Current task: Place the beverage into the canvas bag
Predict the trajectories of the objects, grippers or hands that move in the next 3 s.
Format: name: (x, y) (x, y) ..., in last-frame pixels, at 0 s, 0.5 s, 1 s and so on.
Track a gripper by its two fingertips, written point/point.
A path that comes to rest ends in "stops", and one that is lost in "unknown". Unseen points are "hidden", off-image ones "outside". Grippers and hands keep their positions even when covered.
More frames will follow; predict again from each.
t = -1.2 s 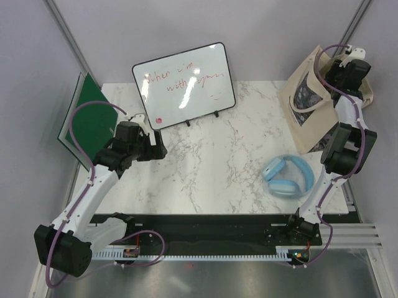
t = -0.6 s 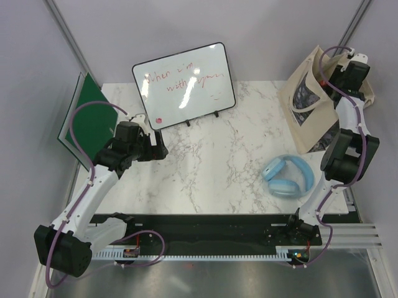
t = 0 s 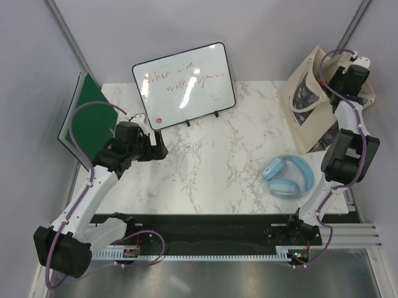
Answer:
robot's left gripper: (147, 153)/(167, 151) (147, 153)/(167, 151) (147, 153)/(167, 151) (147, 152)/(167, 151) (147, 152)/(167, 151) (155, 142)/(173, 142) (151, 129)/(168, 138)
robot's right gripper: (331, 84)/(338, 86) (329, 82)/(340, 86) (333, 74)/(346, 79) (335, 70)/(349, 75) (340, 58)/(356, 64) (277, 52)/(300, 53) (233, 128)/(251, 126)

